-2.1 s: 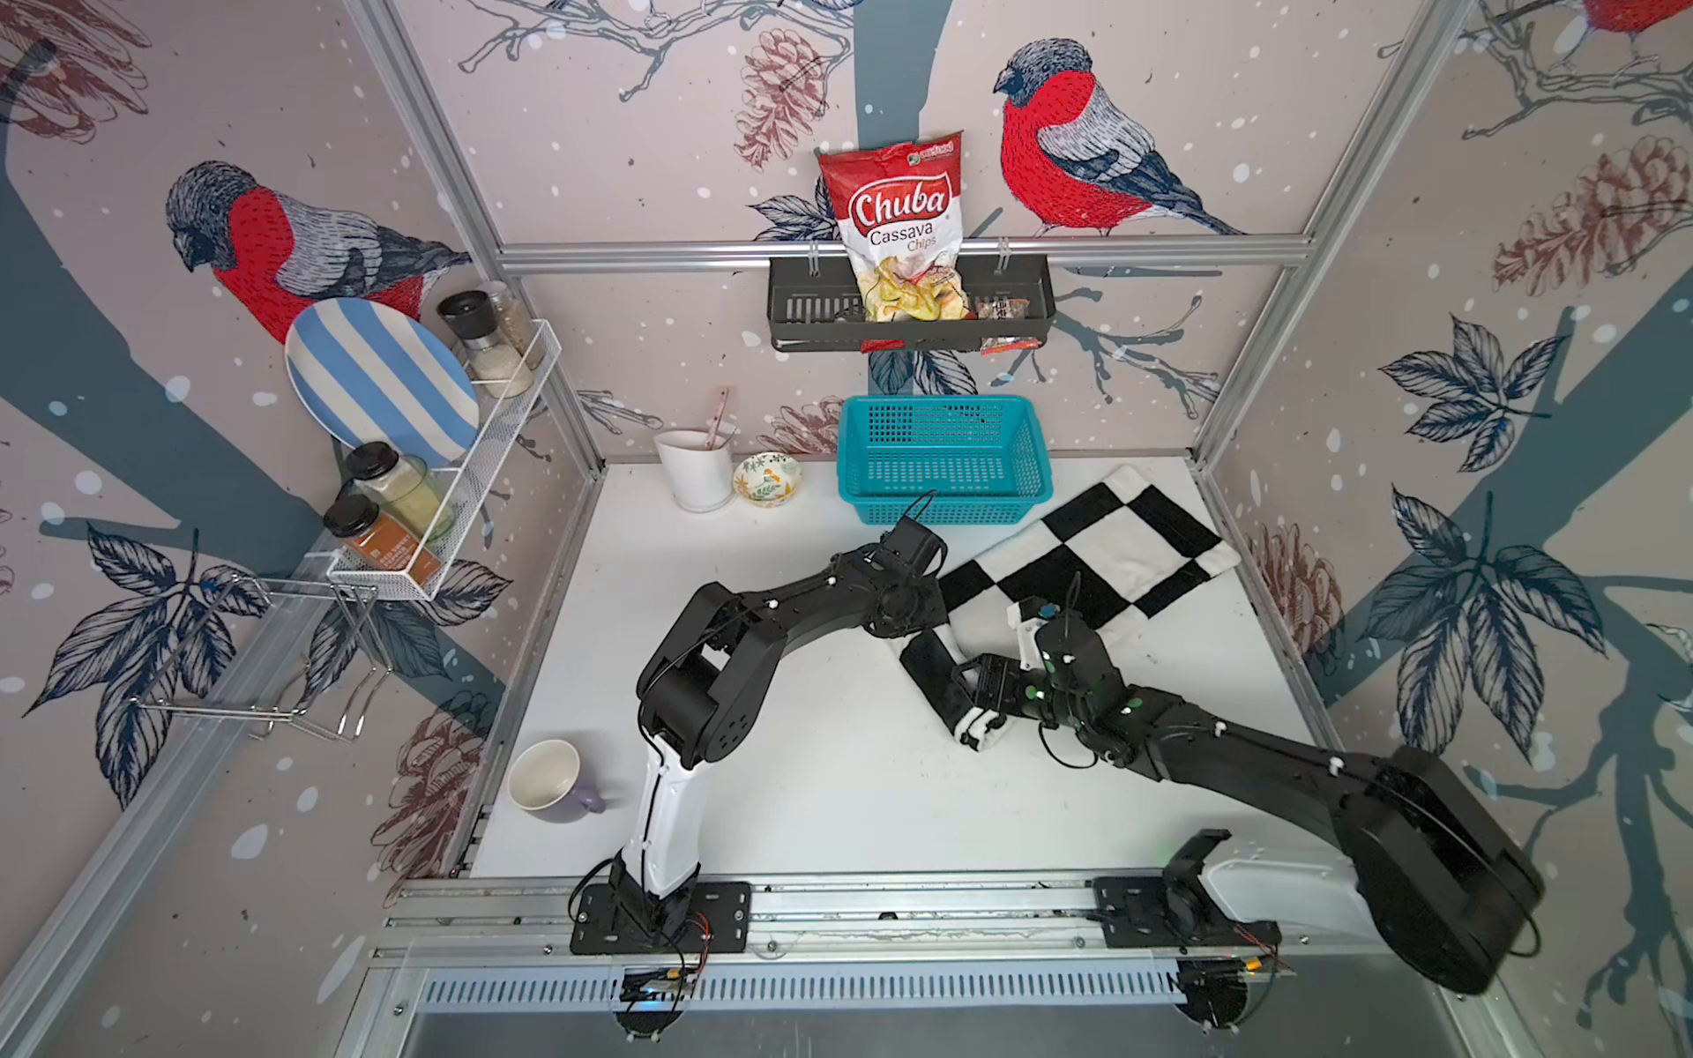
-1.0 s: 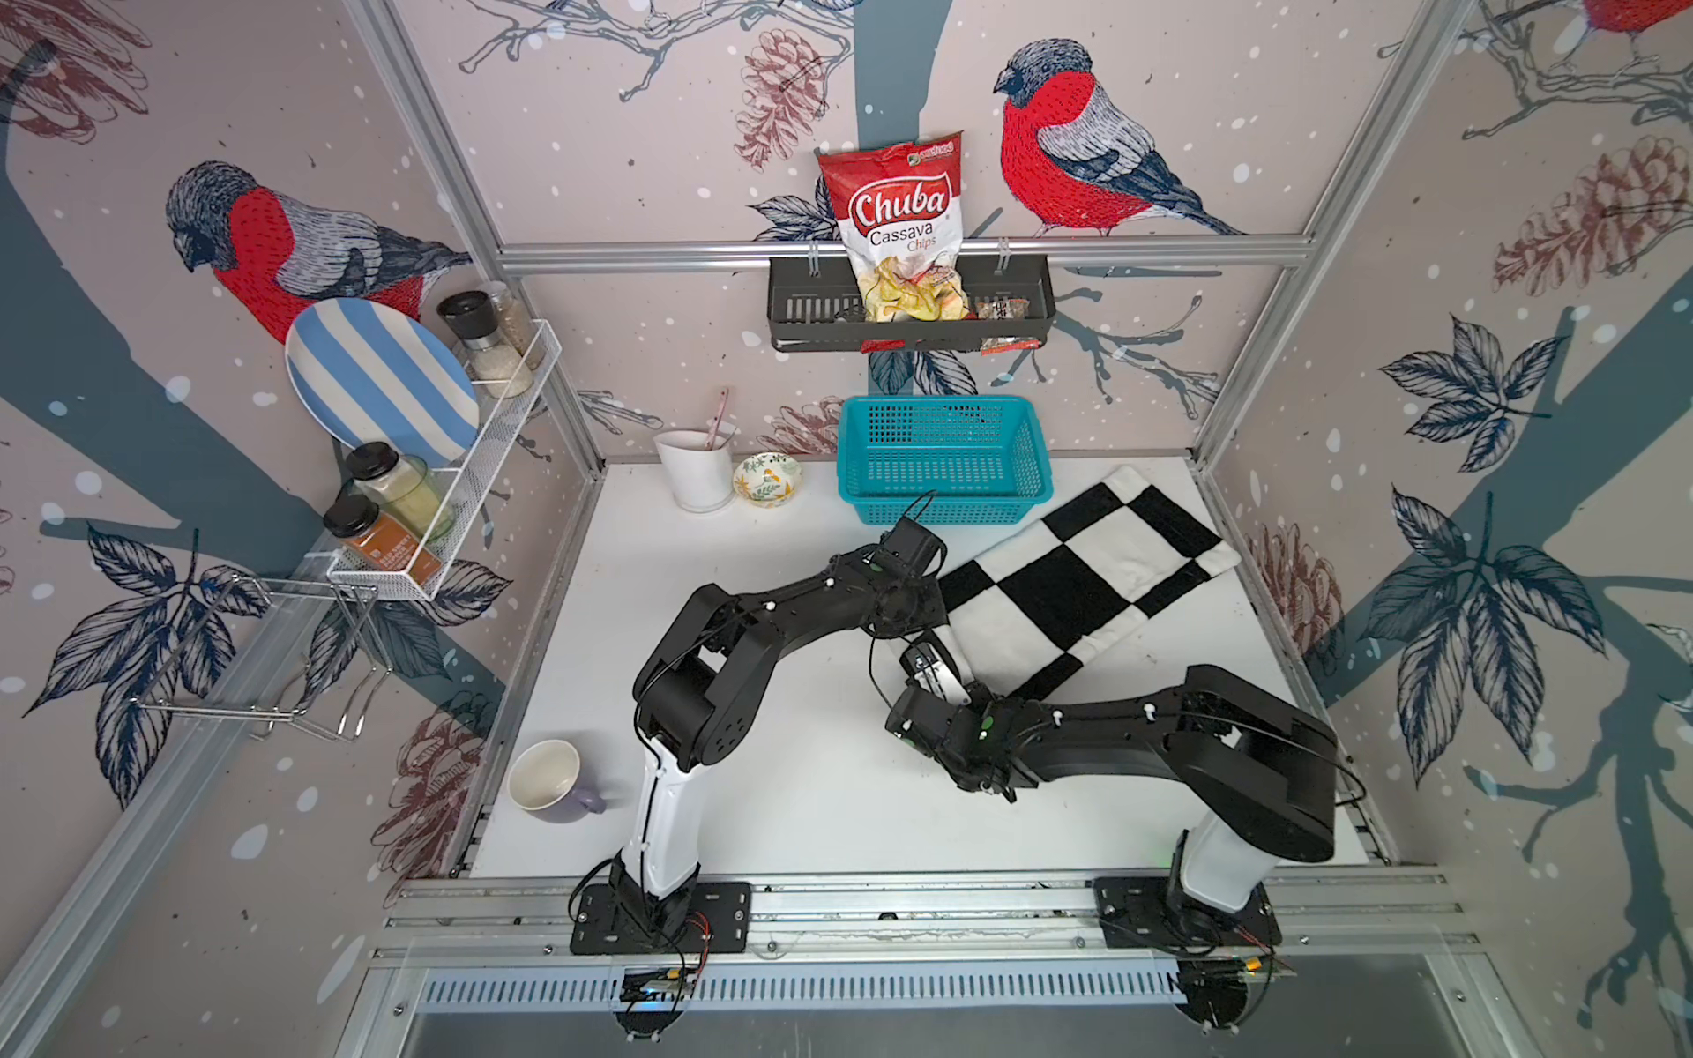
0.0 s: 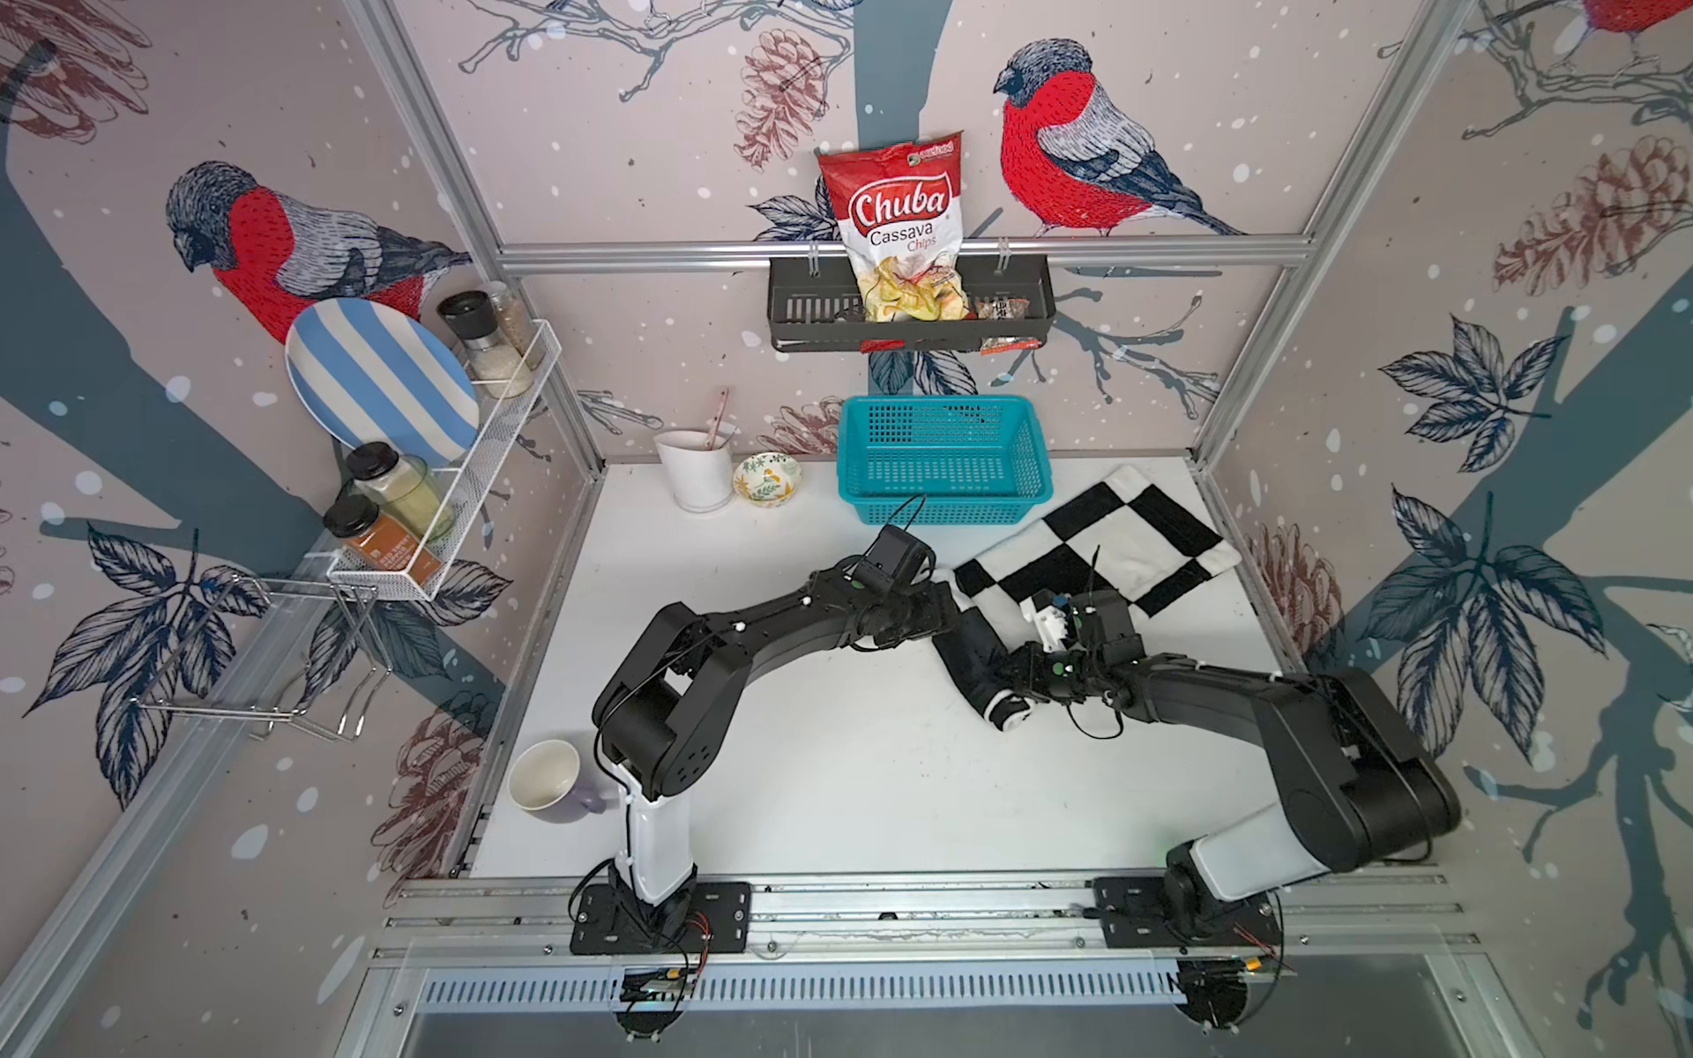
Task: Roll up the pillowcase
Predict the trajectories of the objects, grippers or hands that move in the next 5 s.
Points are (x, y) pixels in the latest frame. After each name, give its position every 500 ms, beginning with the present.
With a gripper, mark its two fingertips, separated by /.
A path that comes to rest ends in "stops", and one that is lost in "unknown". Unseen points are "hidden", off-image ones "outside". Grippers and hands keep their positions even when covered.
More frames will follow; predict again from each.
black and white checkered pillowcase: (1085, 582) (1086, 582) (1083, 583) (1072, 589) (1044, 605) (1054, 603) (1061, 600) (1061, 600) (1061, 600) (1021, 614) (1048, 608)
robot's left gripper: (915, 629)/(960, 615) (933, 627)/(966, 616) (931, 630)/(965, 619) (872, 611)/(921, 600) (823, 621)/(872, 609) (877, 615)/(922, 603) (904, 617)/(937, 609) (903, 617)/(937, 610) (881, 613)/(928, 601) (831, 592)/(880, 580) (877, 608)/(924, 596)
robot's right gripper: (988, 674)/(992, 676) (981, 648)/(1019, 652) (964, 683)/(1012, 664) (928, 672)/(934, 669) (920, 677)/(924, 675) (967, 662)/(971, 663) (948, 650)/(984, 649) (931, 684)/(987, 653) (943, 687)/(945, 685) (921, 683)/(927, 681) (970, 668)/(974, 670)

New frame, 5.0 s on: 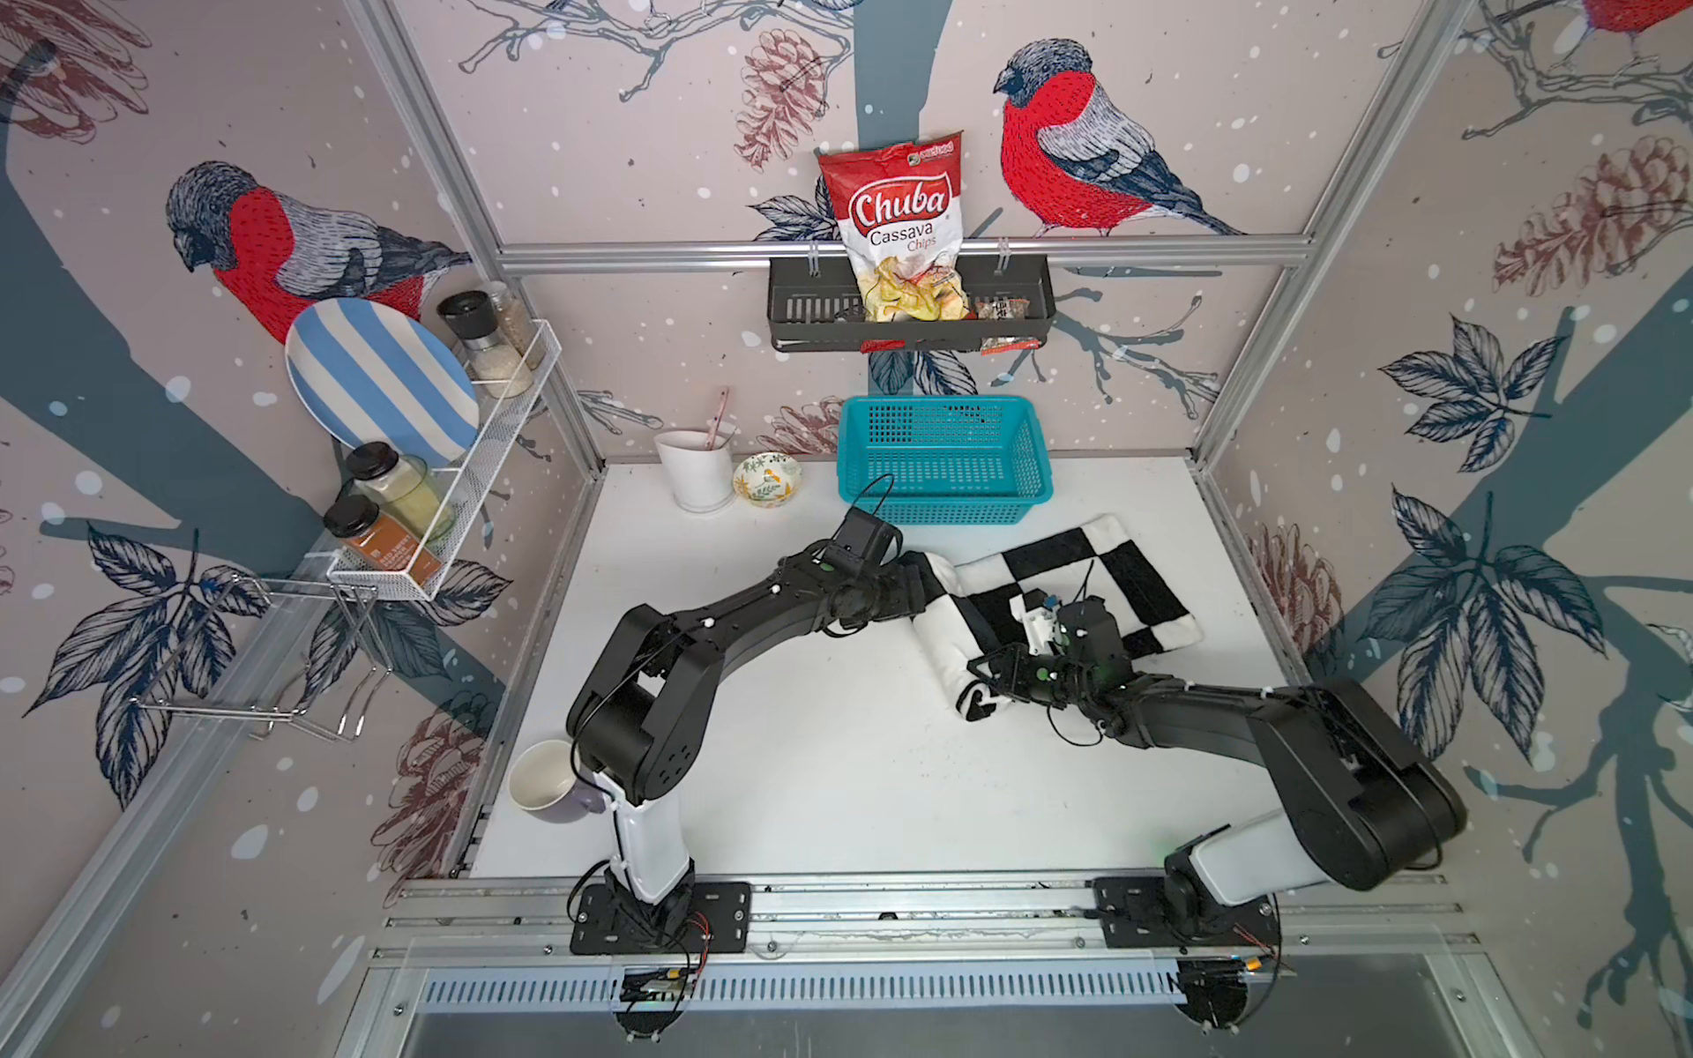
black and white checkered pillowcase: (1048, 608) (1053, 606) (1053, 606) (1053, 606) (1015, 617) (1021, 615) (1026, 614) (1028, 614) (1013, 616) (966, 622) (973, 611)
robot's left gripper: (877, 608)/(924, 596) (901, 613)/(944, 604) (901, 613)/(944, 605) (891, 609)/(937, 600) (844, 594)/(891, 582) (871, 607)/(917, 596) (895, 608)/(939, 598) (896, 607)/(940, 596) (895, 609)/(939, 598) (854, 581)/(902, 567) (849, 605)/(896, 592)
robot's right gripper: (970, 668)/(974, 670) (964, 649)/(991, 660) (940, 660)/(990, 646) (954, 686)/(964, 681) (920, 688)/(928, 686) (967, 672)/(972, 674) (973, 639)/(1017, 652) (945, 659)/(1012, 640) (960, 686)/(991, 671) (921, 688)/(930, 685) (951, 661)/(957, 662)

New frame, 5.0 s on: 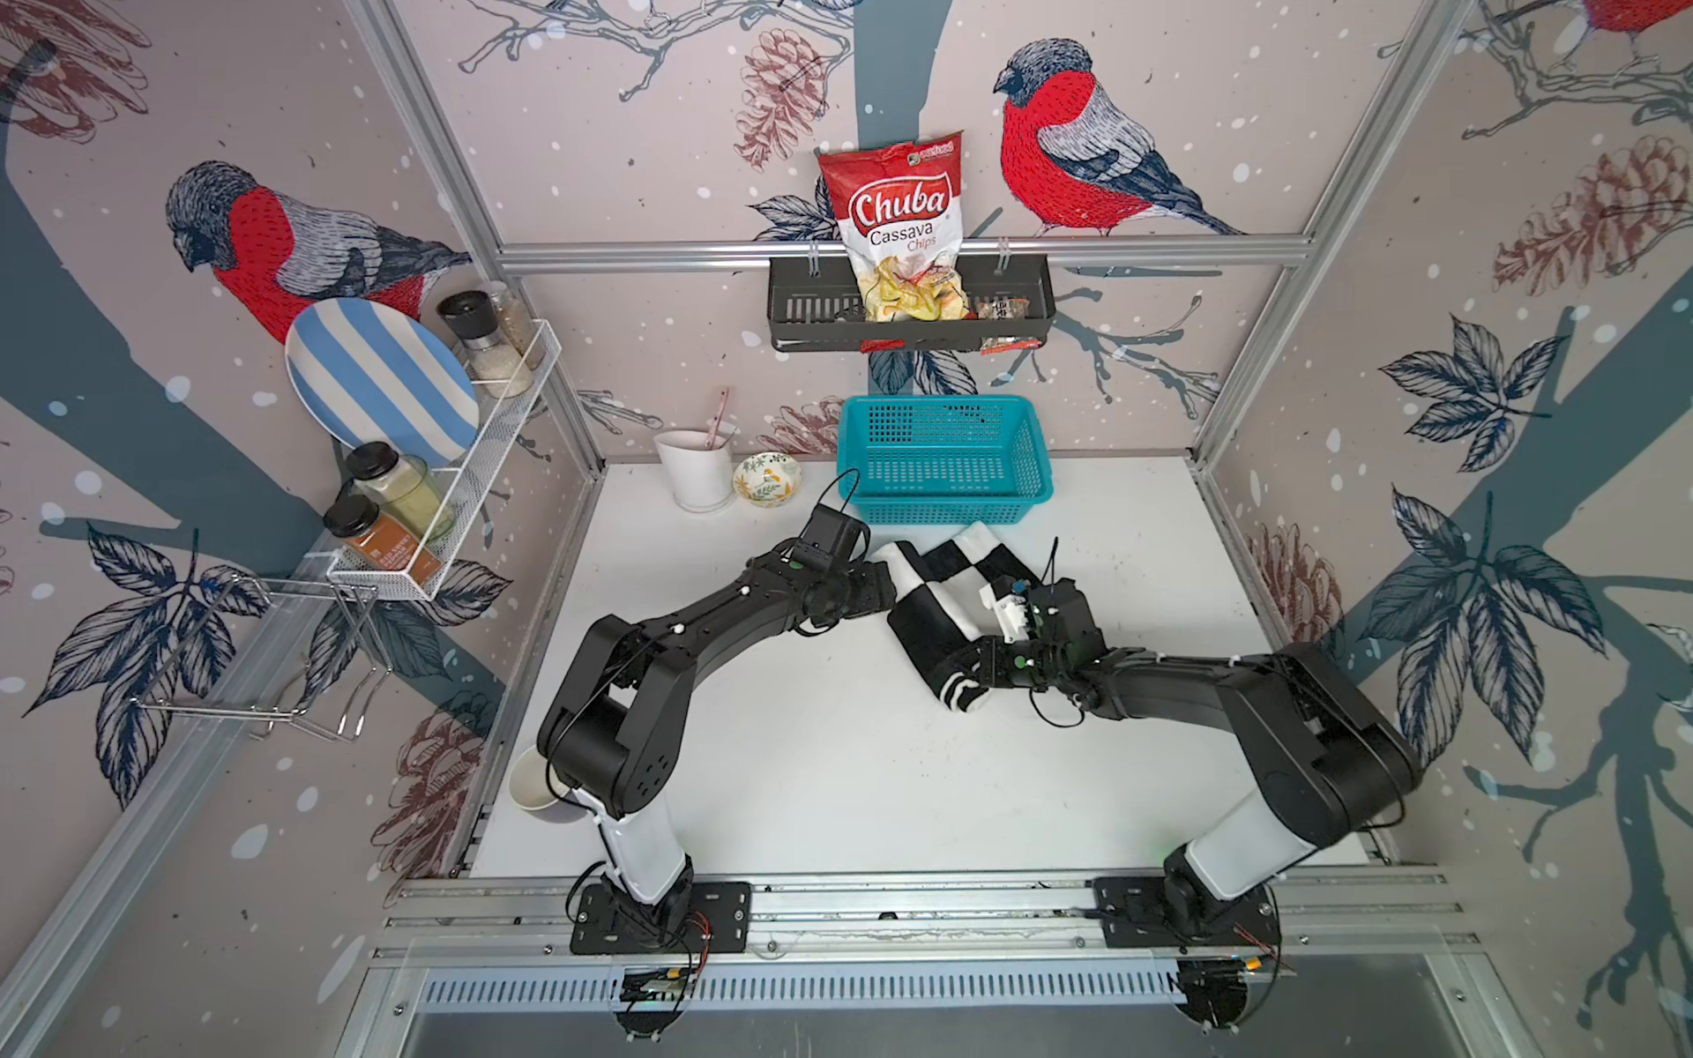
black and white checkered pillowcase: (973, 611) (981, 606) (982, 606) (971, 609) (920, 619) (931, 601) (940, 596) (939, 596) (918, 603) (898, 601) (925, 584)
robot's left gripper: (849, 605)/(896, 592) (882, 612)/(927, 600) (883, 612)/(927, 599) (870, 604)/(916, 591) (822, 590)/(870, 577) (830, 604)/(876, 589) (860, 599)/(902, 583) (863, 598)/(905, 582) (849, 582)/(894, 567) (813, 597)/(858, 578) (855, 608)/(886, 579)
robot's right gripper: (951, 661)/(957, 662) (958, 630)/(1004, 637) (929, 676)/(987, 642) (947, 667)/(949, 666) (911, 666)/(918, 662) (940, 632)/(945, 632) (942, 611)/(982, 609) (921, 653)/(973, 615) (934, 642)/(936, 641) (920, 639)/(927, 637) (962, 616)/(966, 619)

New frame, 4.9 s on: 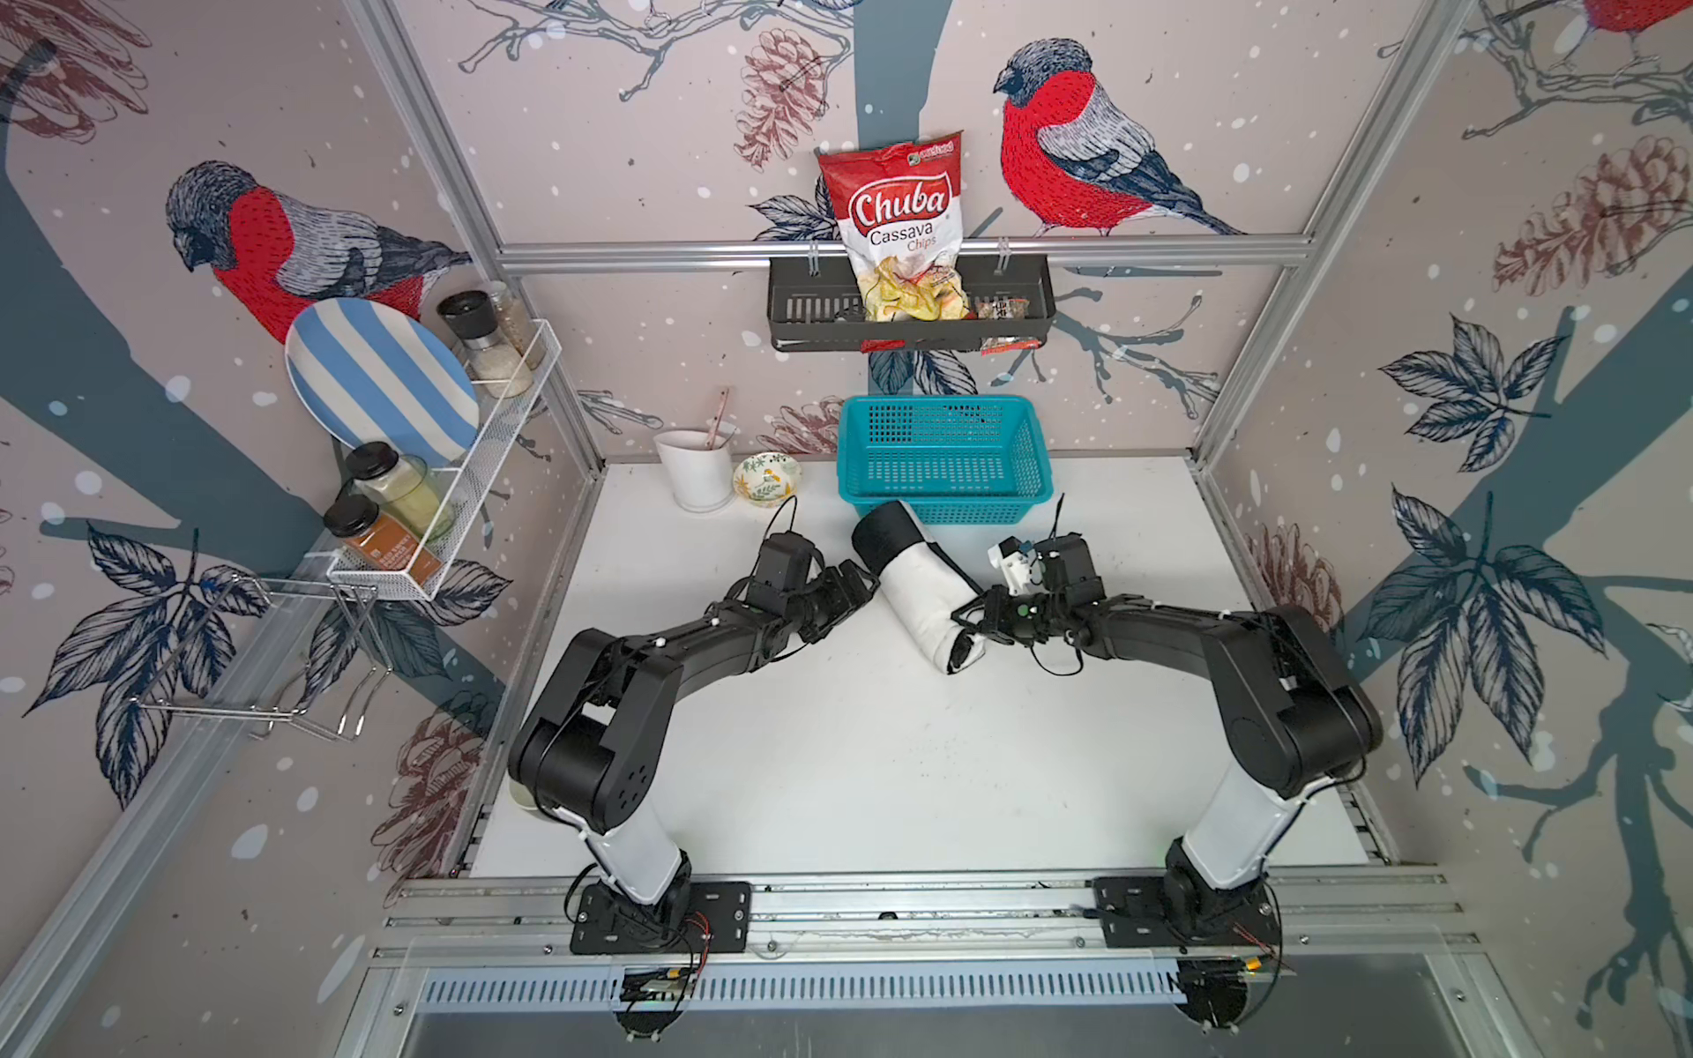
black and white checkered pillowcase: (923, 585) (932, 580) (937, 579) (937, 570) (941, 481) (940, 431) (945, 427) (945, 445) (940, 460) stops
robot's left gripper: (843, 610)/(878, 582) (898, 604)/(926, 574) (926, 594)/(945, 572) (929, 583)/(934, 574) (935, 481)/(938, 472) (934, 431)/(936, 420) (945, 426)/(948, 413) (936, 455)/(937, 415) (931, 460)/(929, 415) (936, 483)/(932, 430) (918, 498)/(916, 441)
robot's right gripper: (955, 618)/(960, 621) (965, 613)/(970, 617) (957, 615)/(962, 618) (964, 584)/(1001, 604) (1053, 528)/(1101, 551) (1080, 545)/(1131, 571) (1089, 559)/(1140, 587) (1115, 563)/(1166, 595) (1122, 564)/(1172, 598) stops

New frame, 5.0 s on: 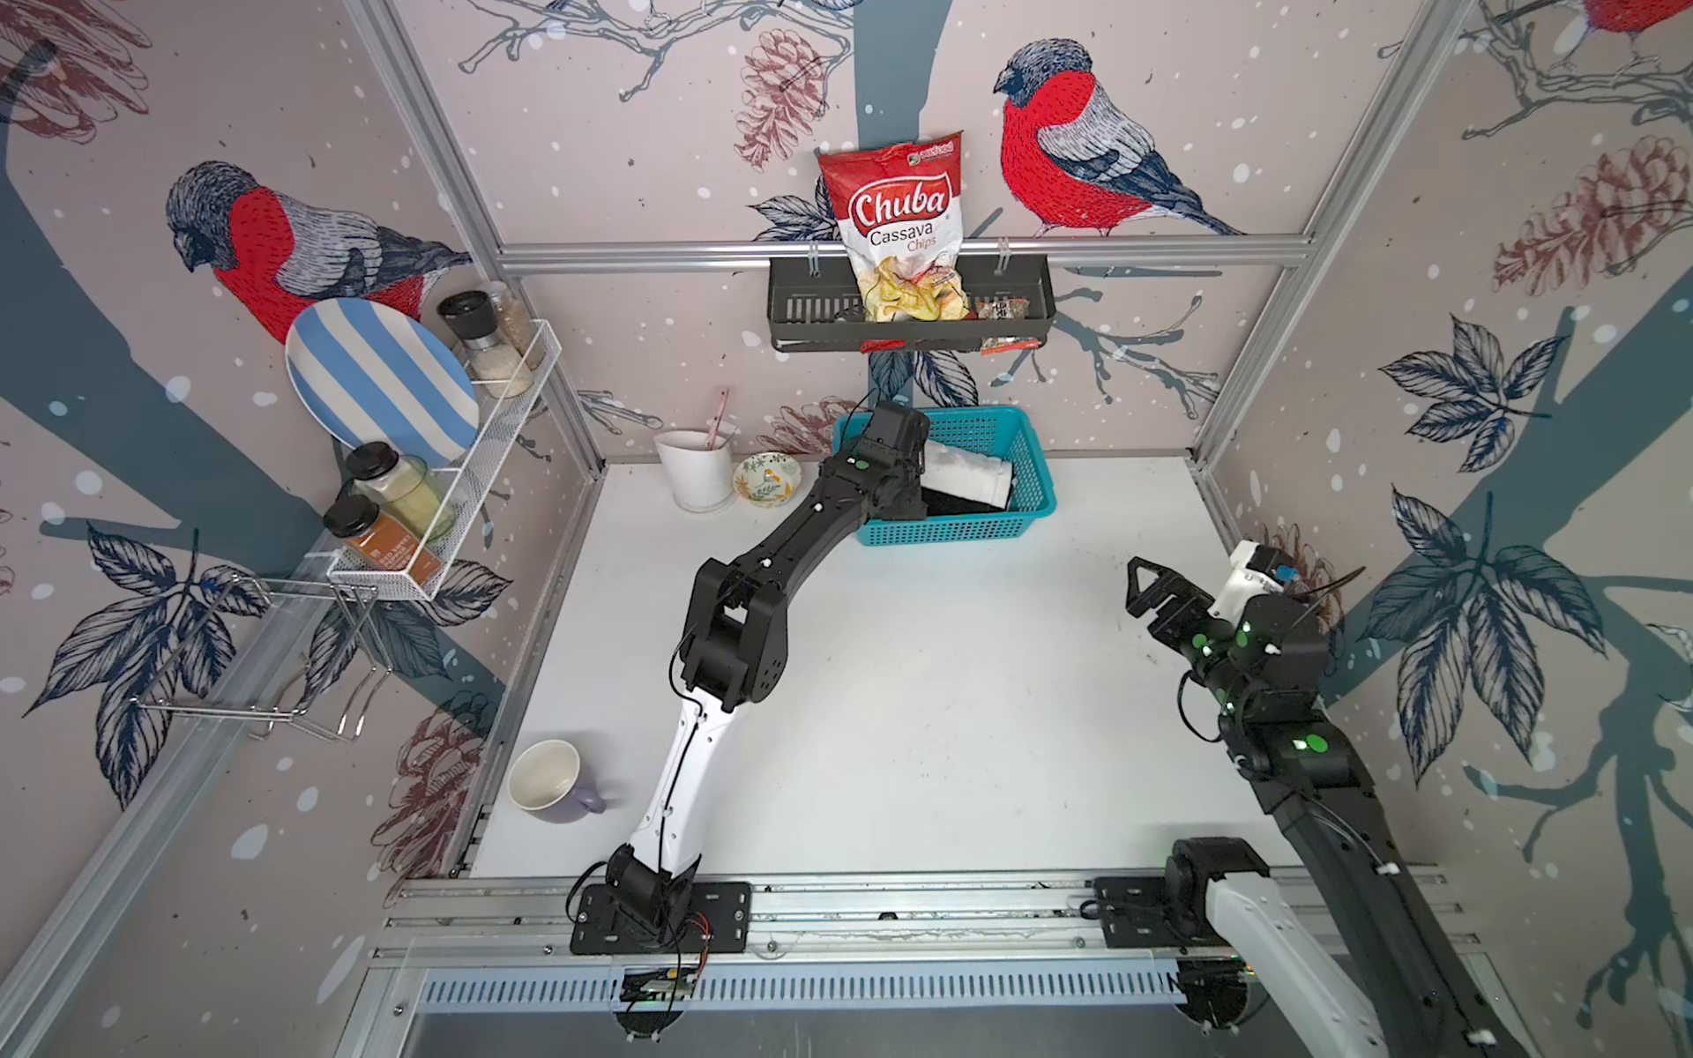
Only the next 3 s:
robot's left gripper: (918, 498)/(916, 441) (866, 522)/(897, 467) (674, 602)/(737, 567) (656, 585)/(719, 566) (654, 569)/(718, 556) (640, 610)/(705, 599) (655, 599)/(719, 592)

